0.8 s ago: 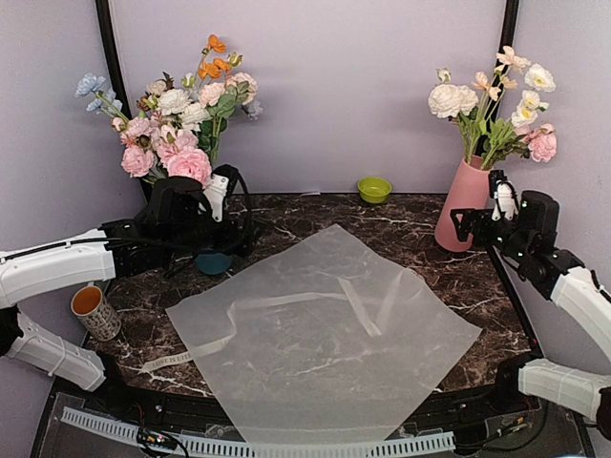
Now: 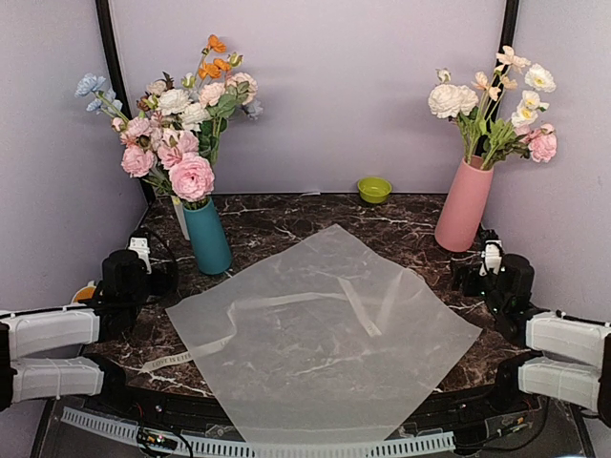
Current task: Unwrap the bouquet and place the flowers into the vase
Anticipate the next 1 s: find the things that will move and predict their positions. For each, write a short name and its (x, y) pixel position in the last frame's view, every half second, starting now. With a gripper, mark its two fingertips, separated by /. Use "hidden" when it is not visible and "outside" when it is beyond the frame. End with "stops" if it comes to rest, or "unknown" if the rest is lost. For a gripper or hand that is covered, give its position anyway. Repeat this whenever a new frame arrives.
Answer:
robot's left gripper: (138, 261)/(173, 262) (132, 255)/(165, 252) (136, 248)/(168, 247)
robot's right gripper: (452, 263)/(485, 261) (454, 250)/(486, 249) (452, 238)/(483, 236)

